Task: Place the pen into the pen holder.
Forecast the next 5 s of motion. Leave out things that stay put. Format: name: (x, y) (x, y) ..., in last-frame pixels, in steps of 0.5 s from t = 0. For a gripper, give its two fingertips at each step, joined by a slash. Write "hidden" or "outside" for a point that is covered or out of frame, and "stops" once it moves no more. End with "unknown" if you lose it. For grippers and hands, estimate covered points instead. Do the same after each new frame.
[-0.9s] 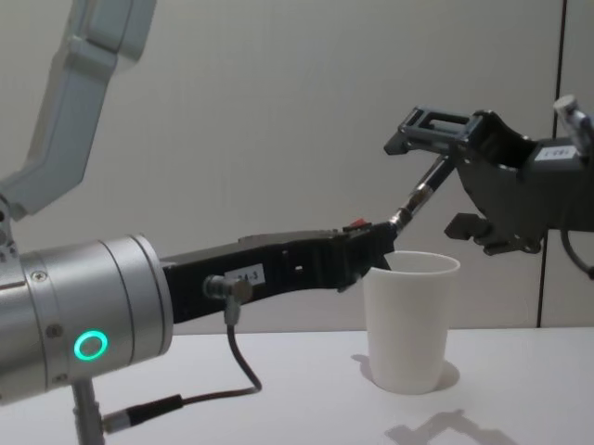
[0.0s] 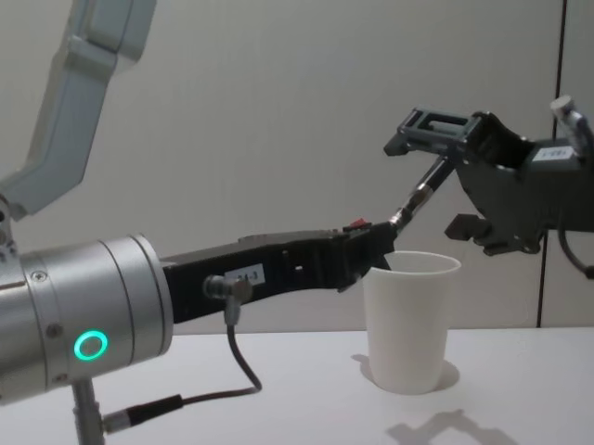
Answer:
black and silver pen: (406, 213) (406, 213) (406, 214) (408, 215) (412, 218) (421, 218) (447, 206) (473, 193) (486, 179) (469, 174) (442, 181)
left gripper: (389, 239)/(381, 235) (389, 239)/(381, 235) (389, 239)/(381, 235) (394, 239)/(375, 235) (408, 238)/(360, 235) (420, 237)/(346, 236) (424, 237)/(342, 236) (427, 237)/(337, 236) stops
right gripper: (390, 150)/(449, 232) (397, 153)/(453, 228) (408, 165)/(447, 215) (419, 177)/(439, 204) (422, 181)/(437, 201) (429, 181)/(440, 196) (455, 167)/(466, 182) (481, 154)/(492, 168) (491, 135)/(501, 147) (471, 125)/(481, 133) (440, 134)/(449, 138)

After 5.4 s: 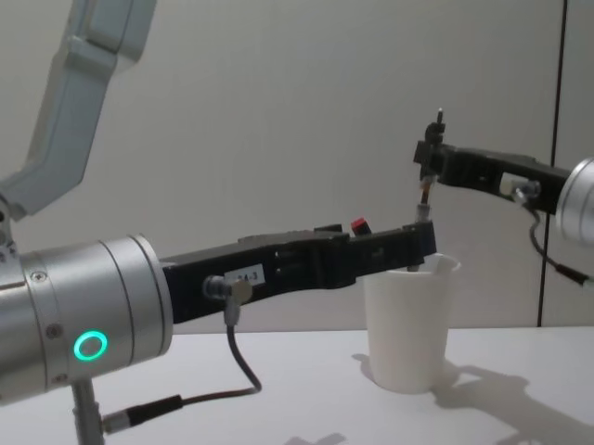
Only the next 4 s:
black and silver pen: (425, 197) hidden hidden hidden hidden (403, 308) stops
left gripper: (429, 237)/(335, 236) (429, 237)/(335, 236) (429, 237)/(335, 236) (428, 238)/(334, 237) (415, 242)/(322, 237) (371, 250)/(278, 233) (342, 243)/(251, 220) (313, 237)/(225, 208) (296, 233)/(209, 200)
right gripper: (420, 152)/(429, 156) (404, 163)/(435, 165) (389, 174)/(440, 175) (391, 177)/(459, 177) (416, 180)/(487, 179) (446, 204)/(521, 199) (471, 220)/(549, 212) (496, 236)/(577, 225) (511, 246)/(592, 233)

